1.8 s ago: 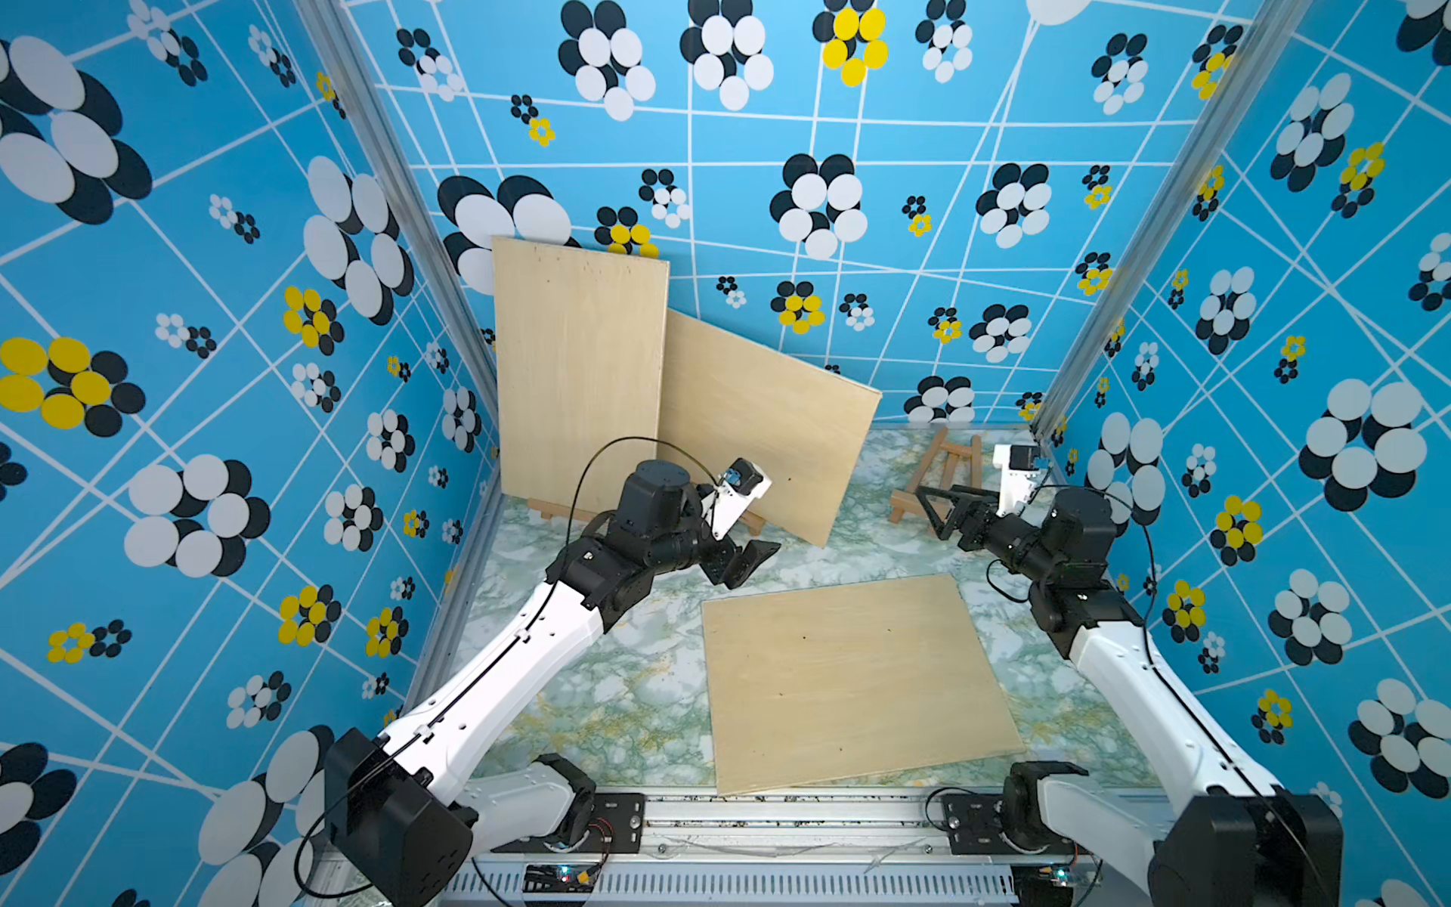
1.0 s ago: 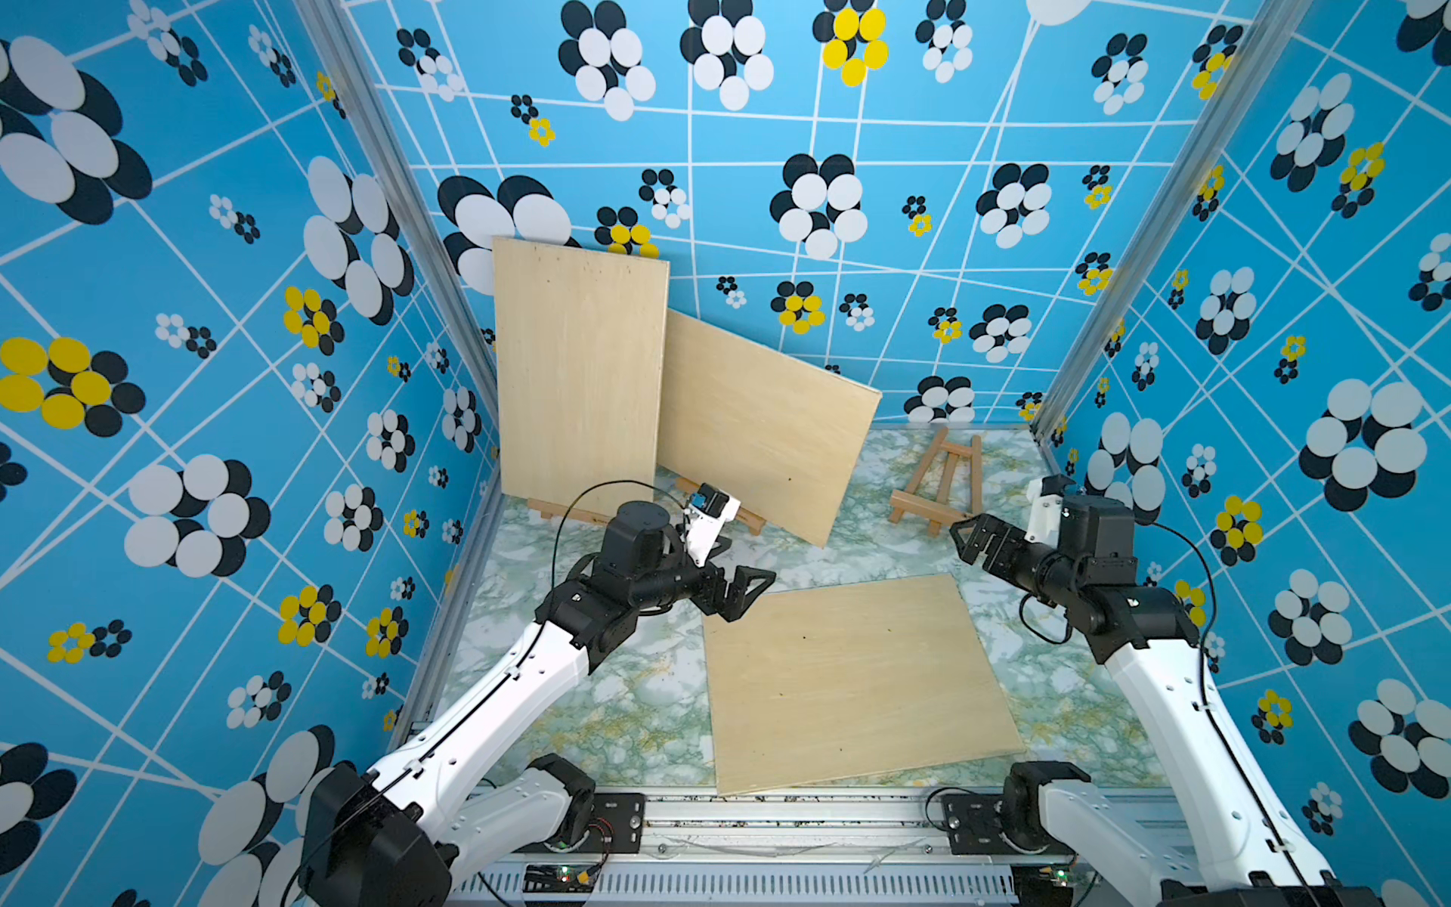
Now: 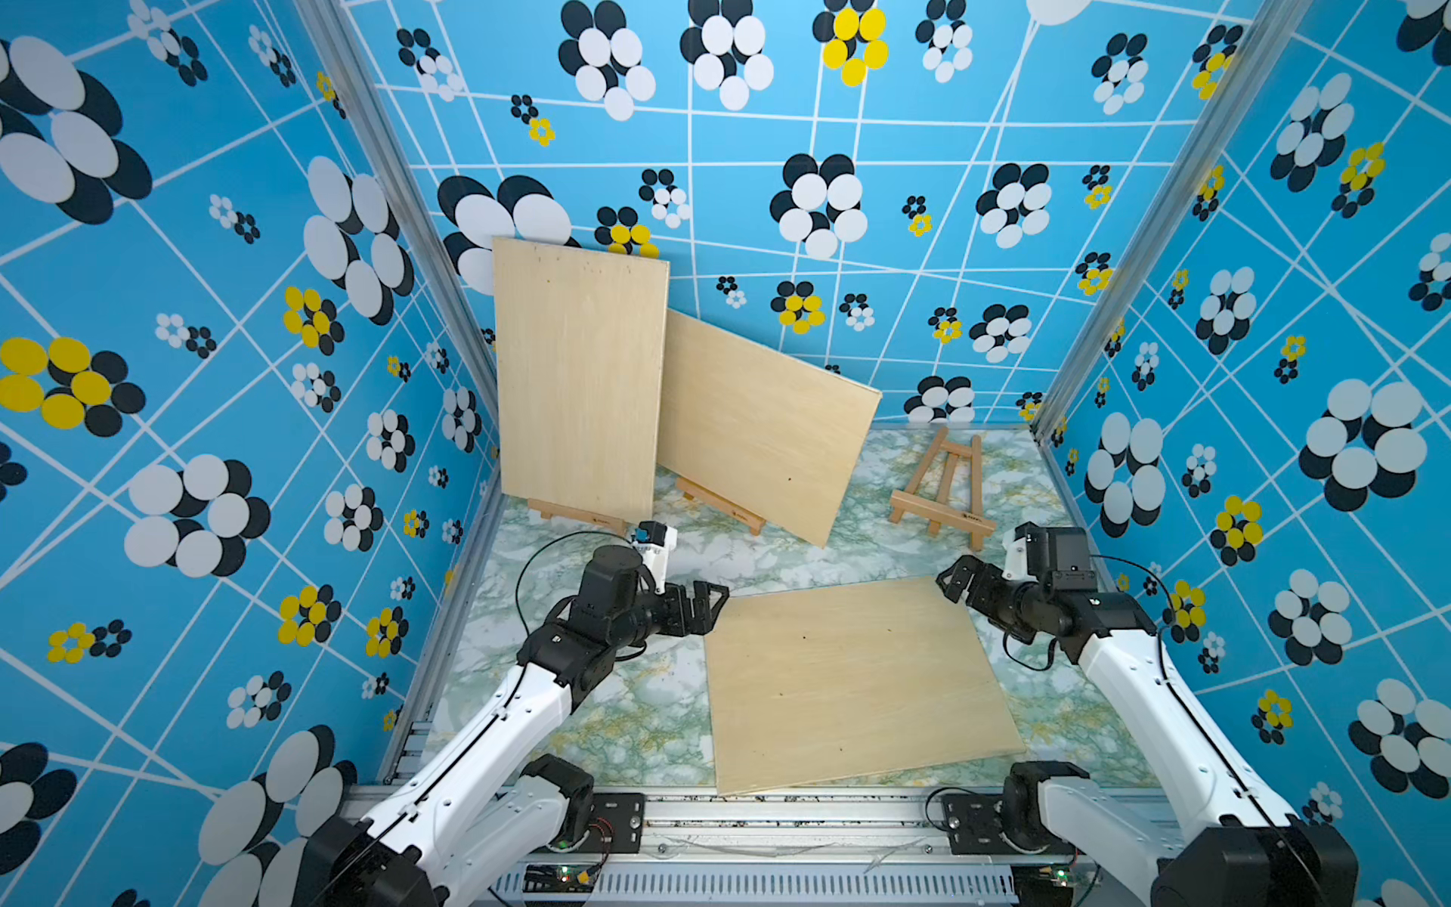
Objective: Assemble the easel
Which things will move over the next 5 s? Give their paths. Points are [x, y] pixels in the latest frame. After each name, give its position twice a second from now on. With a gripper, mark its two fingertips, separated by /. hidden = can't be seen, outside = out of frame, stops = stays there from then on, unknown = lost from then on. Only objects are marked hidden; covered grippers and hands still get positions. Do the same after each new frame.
robot's left gripper: [679, 589]/[726, 592] [625, 591]/[676, 580] [633, 600]/[681, 585] [644, 600]/[690, 587] [650, 600]/[694, 587] [653, 598]/[696, 586] [663, 597]/[705, 585] [670, 599]/[712, 589] [673, 601]/[716, 592] stops
robot's right gripper: [940, 579]/[989, 608] [940, 573]/[991, 602] [944, 524]/[996, 549] [937, 520]/[988, 544] [953, 486]/[998, 508] [966, 482]/[1008, 503] [964, 489]/[1005, 508] [962, 497]/[994, 512] [966, 500]/[988, 510] [966, 505]/[982, 513] [977, 515]/[985, 519]

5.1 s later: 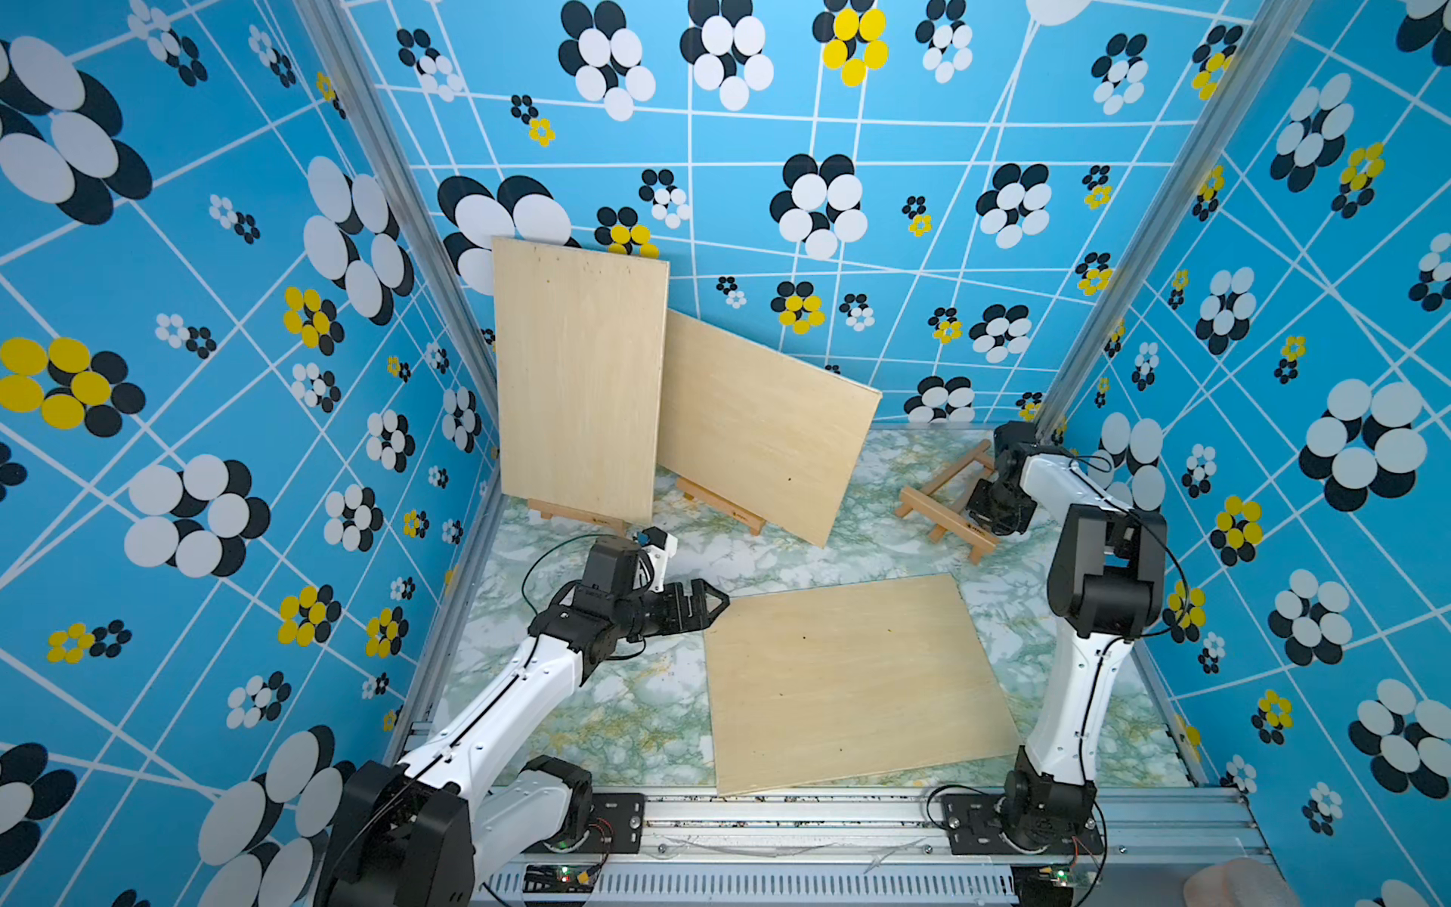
small wooden easel: [959, 492] [1000, 444] [1011, 447] [989, 452] [970, 456] [959, 463] [948, 470] stops
robot's right gripper: [983, 521]/[992, 525] [1023, 478]/[1033, 483] [1031, 480]/[1041, 484] [1014, 481]/[1024, 484] [982, 487]/[991, 490] [971, 495]/[981, 499] [954, 494]/[978, 505] [965, 484]/[999, 502] [983, 558]/[1003, 590] [993, 548]/[1005, 580] [973, 517]/[985, 547]

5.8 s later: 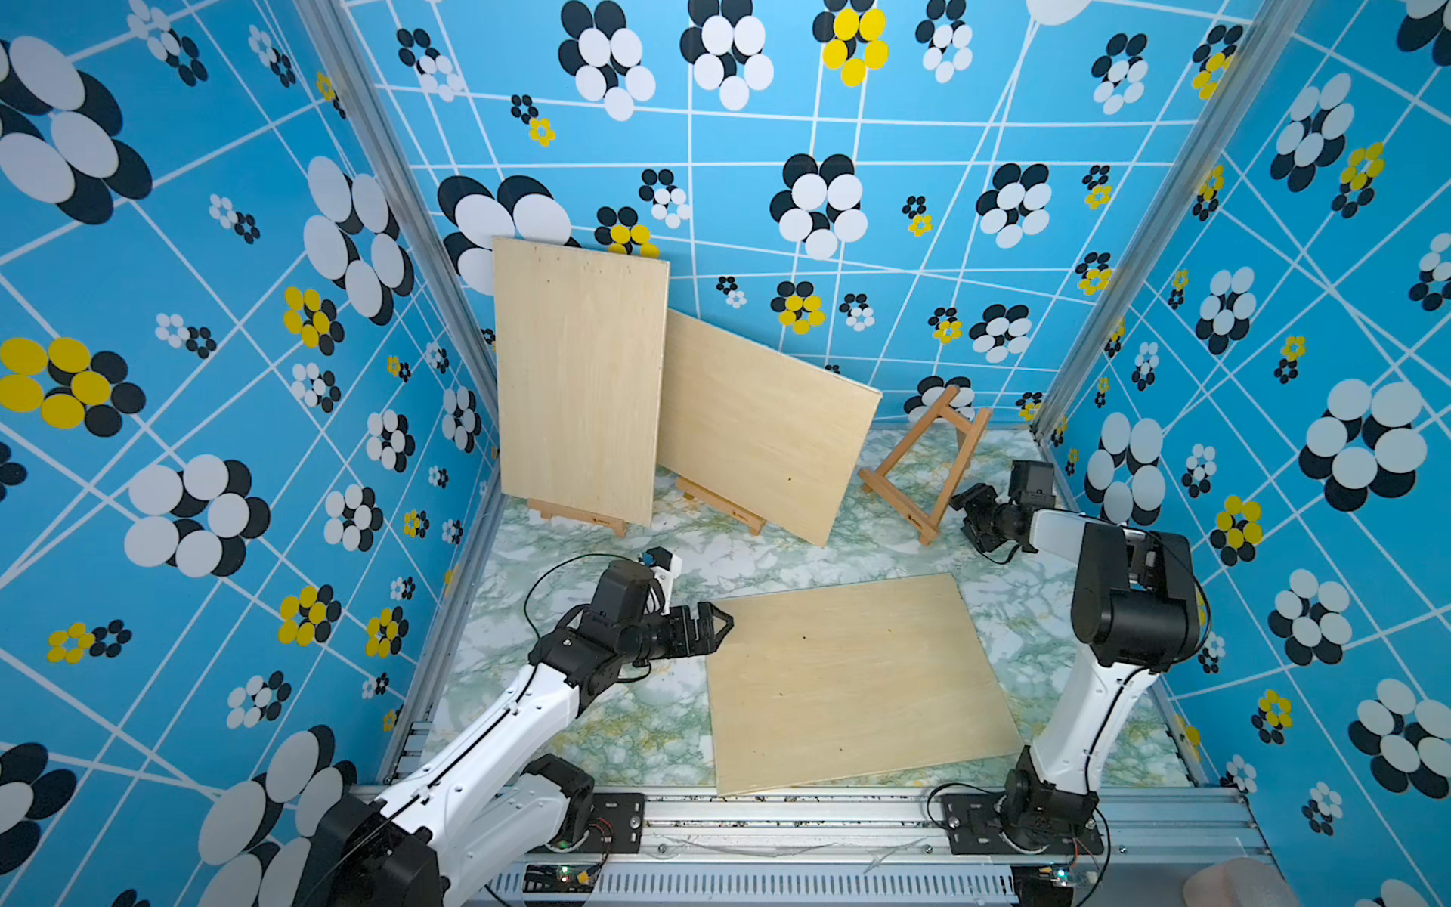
light plywood board: [848, 673] [848, 673] [848, 673] [848, 673] [848, 673] [848, 673] [848, 673] [848, 673] [848, 673] [826, 659] [784, 657]
robot's left gripper: [685, 628]/[731, 622] [686, 626]/[731, 620] [684, 629]/[730, 624] [684, 627]/[729, 622] [696, 641]/[740, 624] [687, 670]/[733, 650] [695, 701]/[743, 680] [711, 692]/[758, 669] [711, 691]/[760, 666] [695, 679]/[745, 657] [646, 661]/[699, 645]
robot's right gripper: [949, 500]/[963, 528] [938, 499]/[953, 526] [925, 499]/[941, 525] [979, 533]/[1000, 563] [958, 596]/[1006, 634] [948, 631]/[1000, 665] [941, 635]/[991, 669] [940, 634]/[989, 669] [940, 631]/[987, 668] [917, 623]/[965, 653] [871, 638]/[918, 664]

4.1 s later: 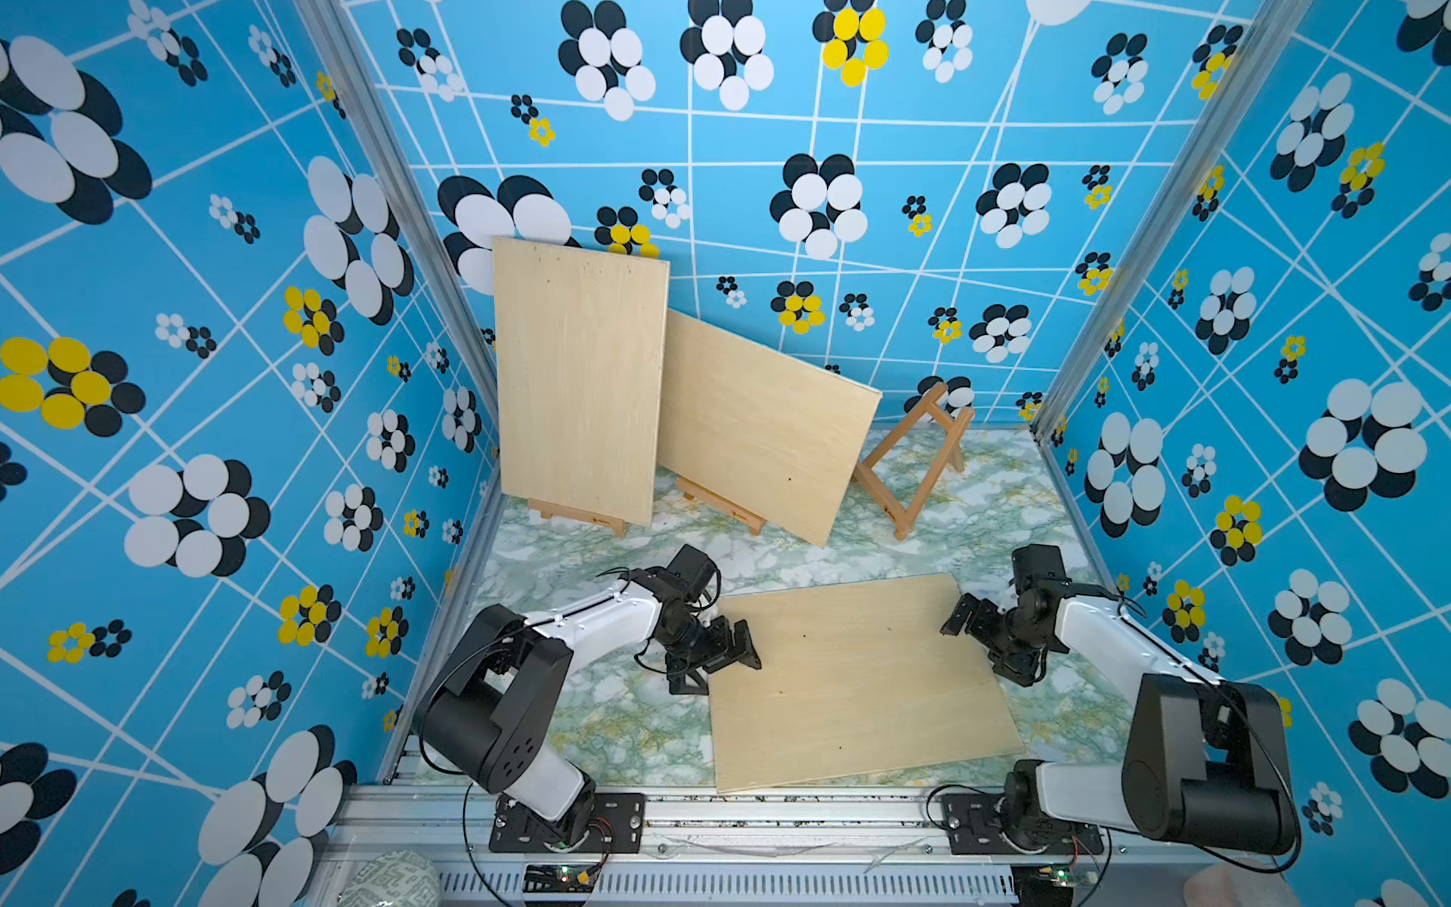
light plywood board: [848, 673] [821, 655] [775, 658] [766, 664] [766, 664] [762, 664] [762, 662] [771, 646] [790, 640] [803, 633] [805, 625]
robot's left gripper: [711, 691]/[761, 666] [687, 673]/[737, 652] [636, 661]/[689, 645] [626, 660]/[680, 644] [626, 660]/[680, 644] [625, 657]/[678, 639] [623, 652]/[676, 634] [637, 632]/[685, 612] [663, 641]/[707, 618] [672, 647]/[714, 623] [677, 648]/[718, 623]
robot's right gripper: [940, 631]/[987, 668] [908, 623]/[956, 652] [864, 645]/[910, 671] [857, 662]/[904, 684] [861, 657]/[903, 684] [862, 655]/[899, 685] [867, 648]/[899, 683] [865, 626]/[884, 662] [875, 608]/[891, 641] [884, 598]/[905, 630] [890, 603]/[908, 618]

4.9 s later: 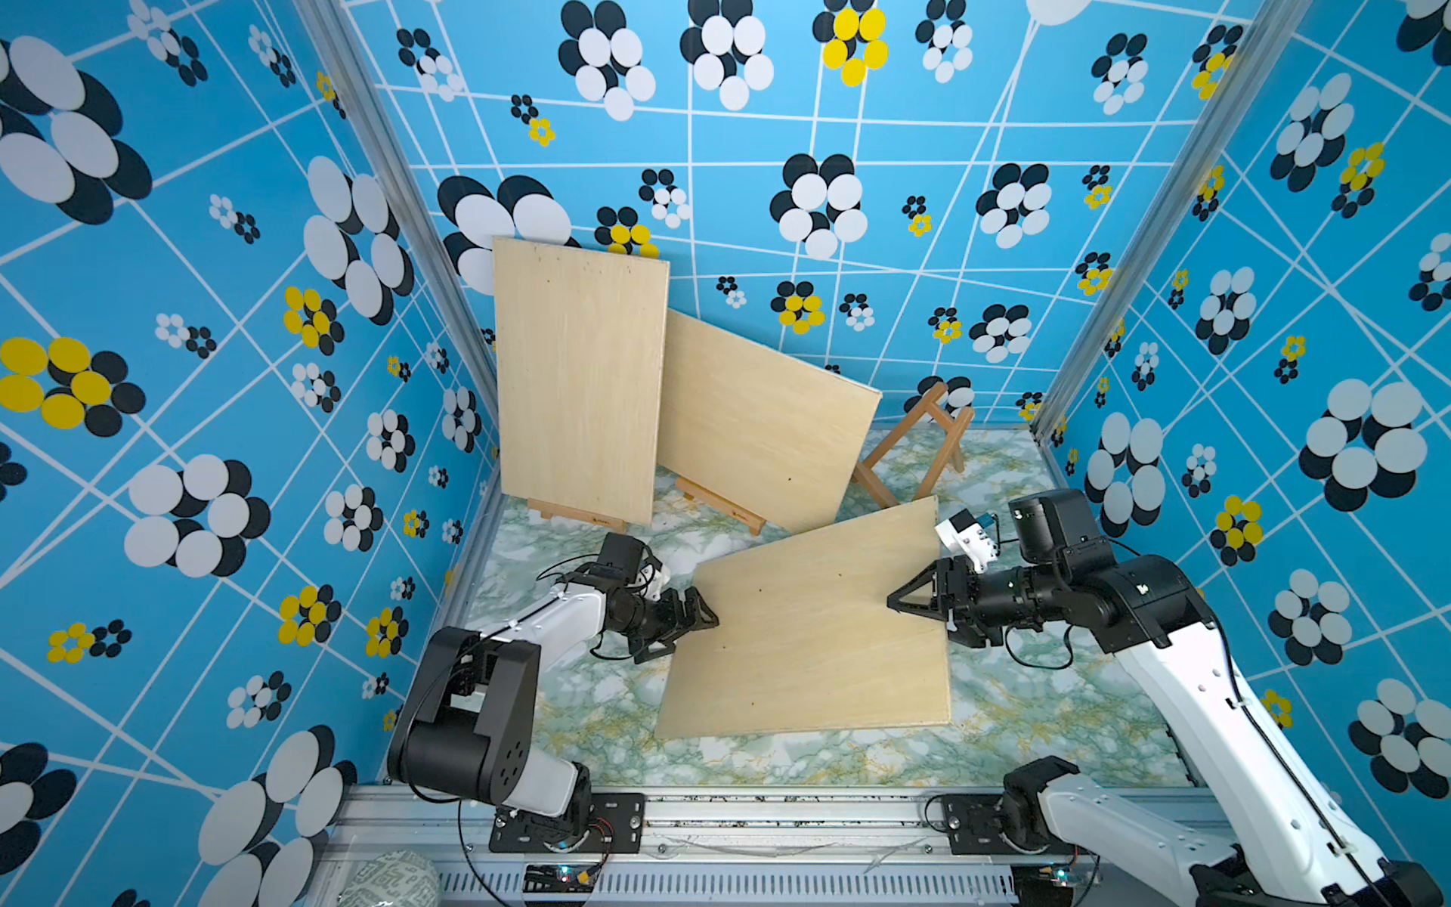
light plywood board: [805, 626] [806, 621] [806, 614] [801, 597] [764, 560] [749, 546] [753, 549] [750, 559] [735, 570] [727, 574] [715, 555]
robot's left gripper: [676, 648]/[717, 623] [681, 647]/[721, 622] [679, 635]/[720, 614] [656, 569]/[702, 571] [644, 545]/[694, 568] [626, 510]/[681, 552] [634, 478]/[680, 541] [713, 486]/[717, 543] [723, 533]/[721, 564] [716, 562]/[715, 570] [713, 546]/[713, 553]
robot's right gripper: [889, 603]/[909, 620] [899, 599]/[903, 602] [900, 587]/[905, 587] [882, 569]/[885, 567] [844, 553]/[846, 549] [860, 569]/[861, 564] [868, 579]/[869, 574] [868, 585]/[869, 579] [867, 593]/[868, 587] [865, 596]/[865, 590] [873, 599]/[884, 554]

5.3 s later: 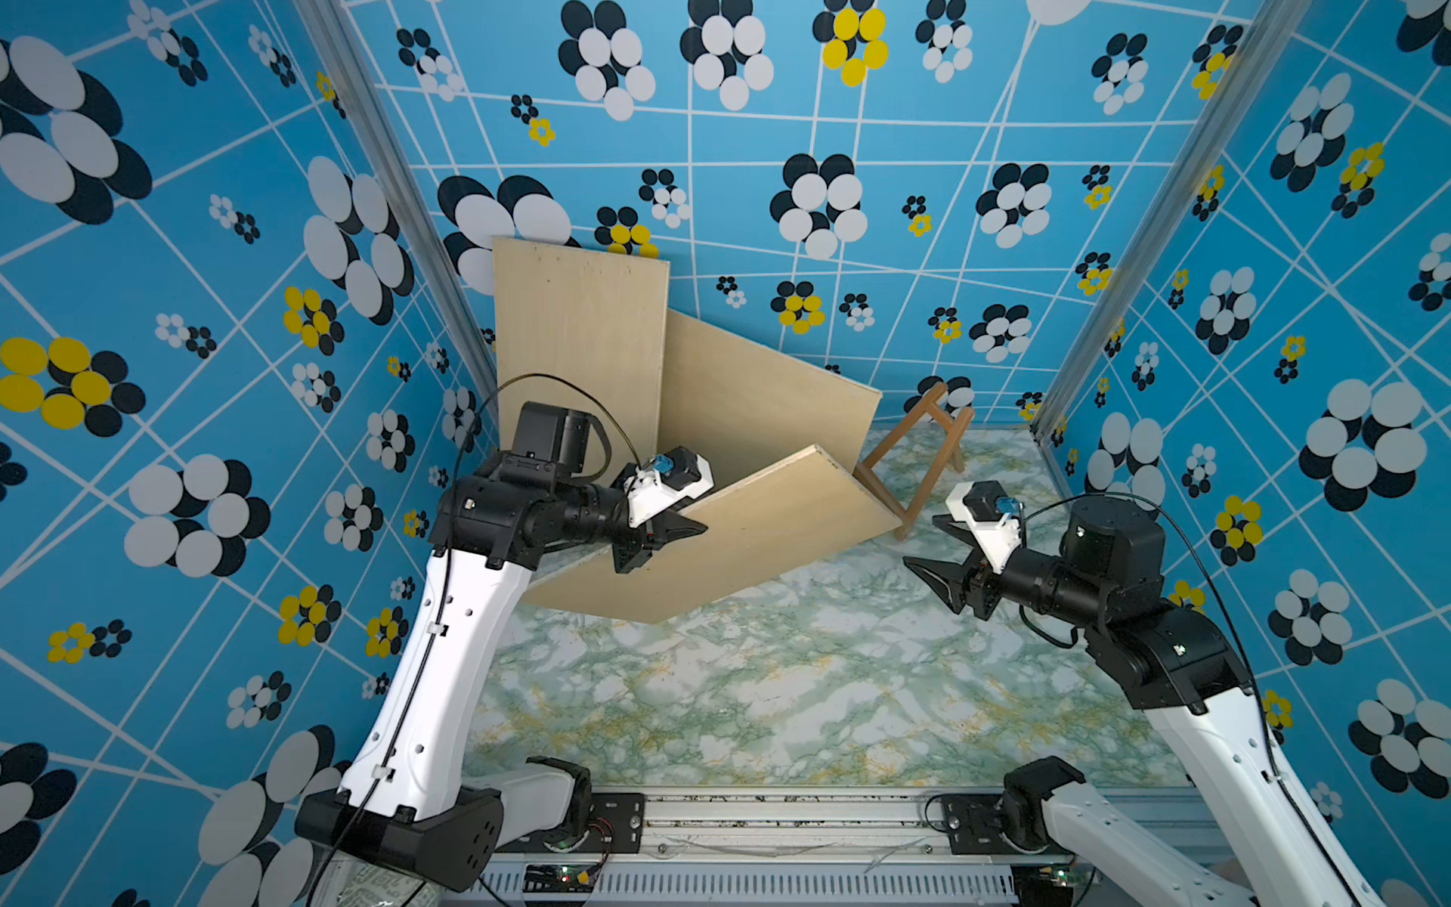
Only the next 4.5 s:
light plywood board: [707, 540] [703, 535] [703, 533] [707, 528] [732, 526] [751, 525] [758, 529] [757, 539] [759, 551] [771, 558]
robot's right gripper: [905, 559]/[933, 521] [867, 611]/[889, 604] [812, 590]/[829, 568] [787, 567]/[801, 535] [807, 538]/[822, 513] [831, 534]/[850, 509] [839, 551]/[854, 520] [844, 558]/[850, 530] [839, 545]/[840, 536] [845, 561]/[846, 557]

